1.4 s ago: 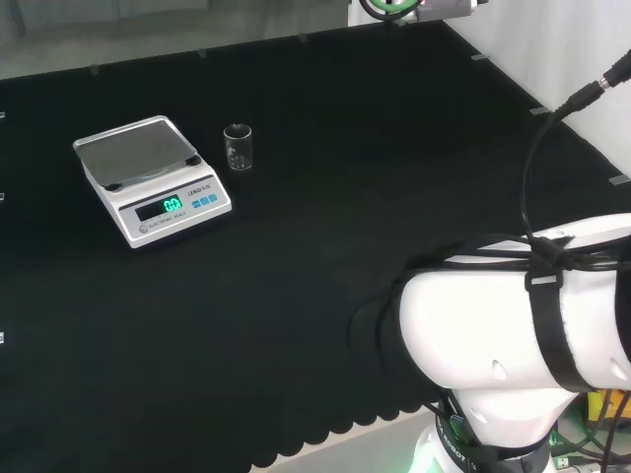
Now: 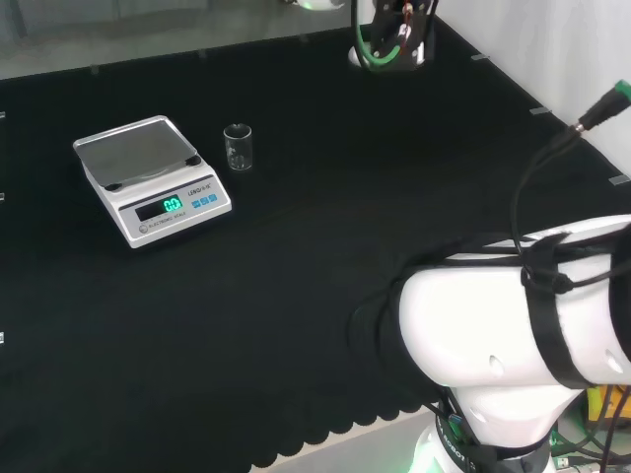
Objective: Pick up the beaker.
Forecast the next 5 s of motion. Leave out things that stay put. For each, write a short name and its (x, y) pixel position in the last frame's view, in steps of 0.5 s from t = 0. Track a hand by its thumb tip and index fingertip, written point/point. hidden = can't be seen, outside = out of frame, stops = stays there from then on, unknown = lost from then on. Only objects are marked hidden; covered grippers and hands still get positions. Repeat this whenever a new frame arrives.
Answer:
five-fingered robot hand: outside (258, 35)/(308, 2) (244, 72)/(282, 28) (233, 83)/(265, 44) (227, 101)/(256, 65) (219, 121)/(246, 87) (215, 136)/(241, 103) (219, 139)/(244, 109) (224, 142)/(246, 115) (226, 149)/(246, 122) (227, 159)/(244, 129)

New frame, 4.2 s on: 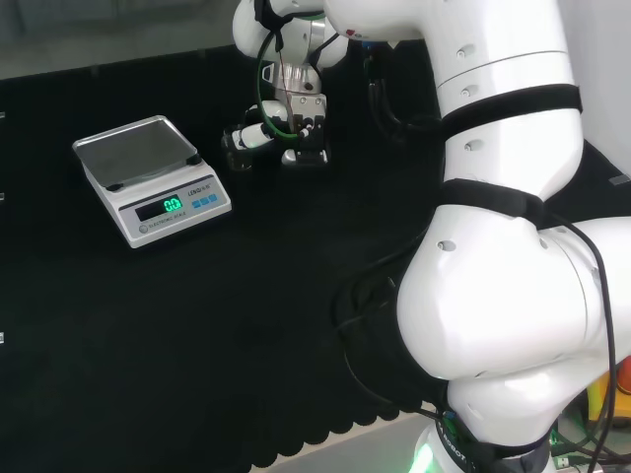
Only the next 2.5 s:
small clear glass beaker: (239, 147) (239, 148) (240, 149) (245, 133) (248, 98) (250, 79)
five-fingered robot hand: (226, 143)/(246, 117) (227, 153)/(245, 125) (228, 164)/(244, 132) (240, 154)/(247, 120) (245, 122)/(250, 87) (247, 103)/(252, 68)

